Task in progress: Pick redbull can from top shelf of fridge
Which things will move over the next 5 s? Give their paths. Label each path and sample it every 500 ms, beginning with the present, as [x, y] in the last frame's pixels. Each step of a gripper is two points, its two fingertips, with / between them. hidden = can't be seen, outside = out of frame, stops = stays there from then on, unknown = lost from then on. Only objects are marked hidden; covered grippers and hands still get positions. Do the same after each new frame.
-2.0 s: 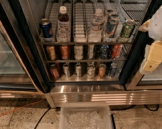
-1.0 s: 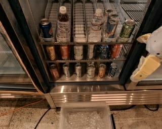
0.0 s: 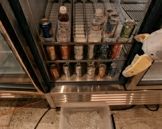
robot gripper with yellow fingers: [124, 74]/[135, 38] [119, 64]/[135, 33] [114, 54]/[135, 28] [114, 54]/[134, 29] [112, 53]/[131, 31] [110, 54]/[132, 32] [110, 53]/[132, 31] [105, 54]/[130, 34] [101, 51]/[128, 35] [102, 48]/[131, 33] [103, 45]/[134, 31]

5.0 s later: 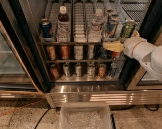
robot gripper with yellow fingers: [103, 45]/[134, 31] [107, 42]/[127, 33] [111, 39]/[120, 35] [110, 39]/[121, 34] [109, 39]/[122, 33] [106, 39]/[120, 33] [105, 37]/[119, 32] [104, 34]/[118, 30] [103, 33]/[116, 28] [103, 32]/[117, 28] [105, 31]/[117, 27]

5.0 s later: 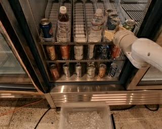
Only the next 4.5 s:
blue and silver Red Bull can: [112, 29] [112, 28] [112, 28] [113, 26] [114, 22] [115, 19] [121, 21] [126, 27] [122, 30] [120, 33]
blue and silver Red Bull can: [110, 24] [109, 24] [109, 24] [108, 24] [108, 24] [109, 26] [111, 29] stops
blue and silver Red Bull can: [107, 20] [107, 19] [107, 19] [107, 19] [107, 20] [107, 21] [108, 24] stops
robot gripper with yellow fingers: [105, 31]/[117, 27] [105, 31]/[118, 27] [106, 30]/[118, 27] [106, 27]/[119, 23] [106, 22]/[120, 19] [108, 21]/[122, 17] [113, 23]/[127, 17] [117, 29]/[132, 22] [114, 33]/[128, 25] [112, 35]/[126, 28]

